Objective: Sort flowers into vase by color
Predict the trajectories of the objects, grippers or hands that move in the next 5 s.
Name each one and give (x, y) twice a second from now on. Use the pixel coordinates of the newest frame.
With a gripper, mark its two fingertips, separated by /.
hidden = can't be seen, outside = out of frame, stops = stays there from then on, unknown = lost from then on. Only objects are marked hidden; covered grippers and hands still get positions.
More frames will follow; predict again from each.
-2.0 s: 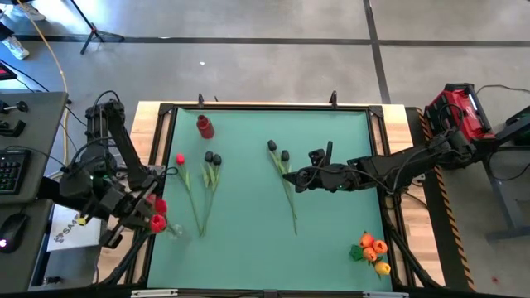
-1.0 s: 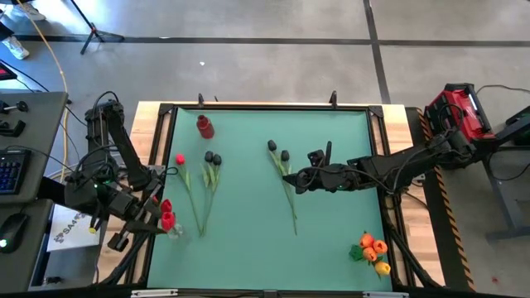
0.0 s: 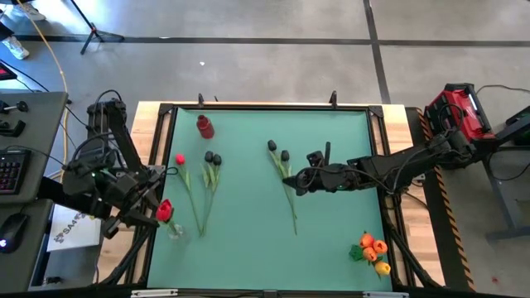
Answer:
red tulip: (170, 223) (167, 223) (164, 225) (164, 227) (166, 230) (166, 234) (167, 239) stops
robot's left gripper: (167, 217)/(160, 226) (161, 219)/(153, 226) (158, 222)/(151, 228) (154, 225)/(145, 232) (155, 223)/(144, 232) (158, 231)/(144, 243) (146, 213)/(132, 225) (168, 148)/(166, 155) (174, 148)/(174, 153) (188, 154)/(190, 159) (211, 139)/(216, 142)
robot's right gripper: (283, 180)/(286, 179) (283, 181)/(286, 180) (284, 182)/(287, 181) (284, 184)/(287, 182) (284, 185)/(287, 183) (284, 185)/(287, 182) (286, 186)/(289, 183) (286, 184)/(289, 181) (278, 171)/(281, 168) (273, 160)/(273, 156) (275, 158)/(276, 153)

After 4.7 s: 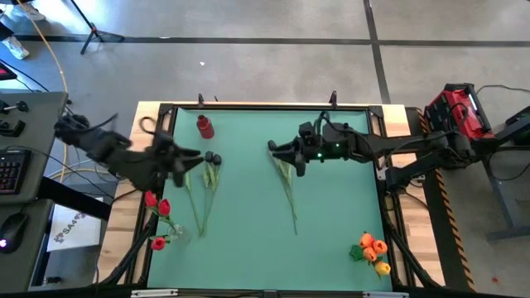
red tulip: (188, 186) (188, 186) (188, 186) (188, 186) (188, 186) (188, 186) (188, 186) (190, 185) (197, 178) (204, 159) (201, 157)
robot's left gripper: (200, 152)/(203, 157) (216, 133)/(221, 135) (207, 138)/(214, 139) (191, 159)/(198, 158) (181, 167)/(188, 166) (183, 169)/(188, 168) (181, 167)/(186, 166) (181, 168)/(186, 167) (191, 161)/(192, 161) (211, 132)/(211, 132) (213, 140)/(213, 140)
robot's right gripper: (273, 155)/(274, 150) (277, 156)/(279, 152) (287, 159)/(289, 155) (288, 156)/(290, 152) (288, 154)/(291, 150) (289, 155)/(292, 151) (289, 154)/(292, 150) (289, 154)/(292, 150) (289, 157)/(291, 153) (289, 167)/(291, 163) (289, 170)/(292, 167)

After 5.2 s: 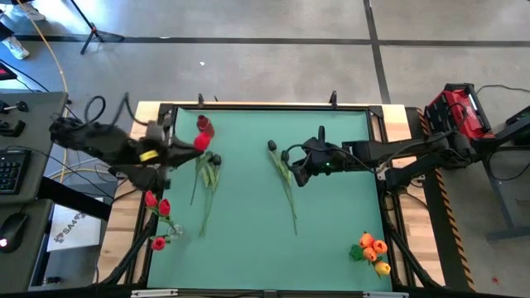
red tulip: (199, 161) (176, 177) (153, 193) (140, 206) (144, 215) (147, 224) (150, 229) (153, 228) (156, 227) stops
robot's left gripper: (204, 149)/(204, 149) (164, 189)/(164, 189) (119, 186)/(119, 186) (142, 213)/(142, 213) (133, 222)/(133, 222) (139, 232)/(139, 232) (144, 233)/(143, 234) (149, 230)/(143, 234) (146, 226)/(140, 229) (152, 226)/(142, 231) (151, 223)/(138, 229)
robot's right gripper: (289, 168)/(292, 165) (289, 163)/(293, 162) (290, 164)/(294, 163) (288, 172)/(292, 172) (284, 177)/(288, 176) (280, 178)/(284, 178) (279, 178)/(283, 178) (279, 178)/(283, 178) (279, 178)/(283, 178) (279, 179)/(283, 179) (279, 183)/(283, 182)

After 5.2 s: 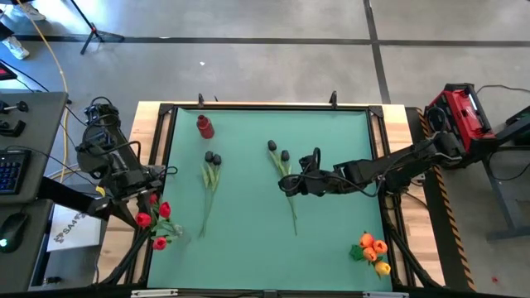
robot's left gripper: (150, 223)/(138, 228) (151, 224)/(138, 232) (151, 225)/(138, 233) (139, 189)/(125, 200) (160, 139)/(154, 150) (169, 133)/(167, 141) (198, 162)/(200, 169) (220, 140)/(226, 143) (218, 149)/(226, 151) (215, 166)/(223, 168) (214, 165)/(222, 167)
robot's right gripper: (279, 183)/(283, 182) (279, 184)/(282, 182) (282, 188)/(285, 185) (284, 177)/(288, 176) (283, 167)/(288, 166) (284, 154)/(288, 152) (286, 146)/(290, 143) (287, 150)/(290, 146) stops

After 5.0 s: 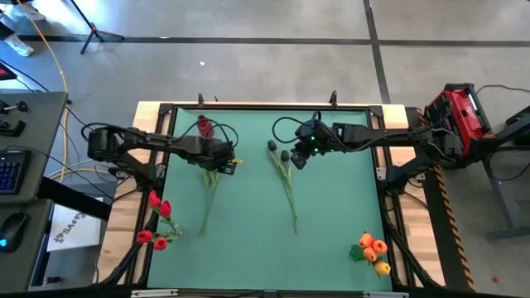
black tulip: (212, 188) (215, 183) (220, 176) (225, 163) (230, 151) (203, 95) (187, 81) (188, 81) (188, 81) (190, 83) (193, 95)
robot's left gripper: (214, 165)/(222, 167) (220, 164)/(224, 165) (227, 157)/(227, 157) (230, 153)/(230, 153) (232, 130)/(232, 130) (196, 78)/(196, 78) (180, 65)/(180, 65) (179, 59)/(179, 59) (179, 58)/(179, 58) (183, 67)/(183, 67) (187, 82)/(191, 83)

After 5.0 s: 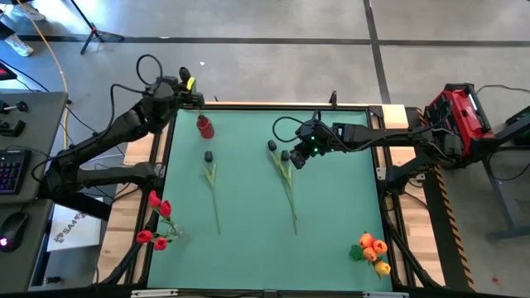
black tulip: (193, 95) (191, 99) (197, 106) (198, 107) (209, 109) stops
robot's left gripper: (187, 82)/(191, 83) (183, 87)/(191, 89) (190, 100)/(197, 102) (188, 97)/(195, 99) (188, 95)/(194, 97) (195, 104)/(201, 106) (211, 138)/(216, 141) (210, 161)/(216, 162) (208, 166)/(213, 166) (211, 166)/(217, 166) (218, 166)/(219, 166)
robot's right gripper: (291, 152)/(294, 148) (290, 154)/(293, 151) (290, 156)/(293, 153) (290, 157)/(294, 154) (290, 156)/(294, 153) (291, 155)/(294, 152) (292, 149)/(296, 146) (294, 151)/(297, 147) (297, 153)/(301, 149) (302, 157)/(305, 153) (303, 158)/(306, 154)

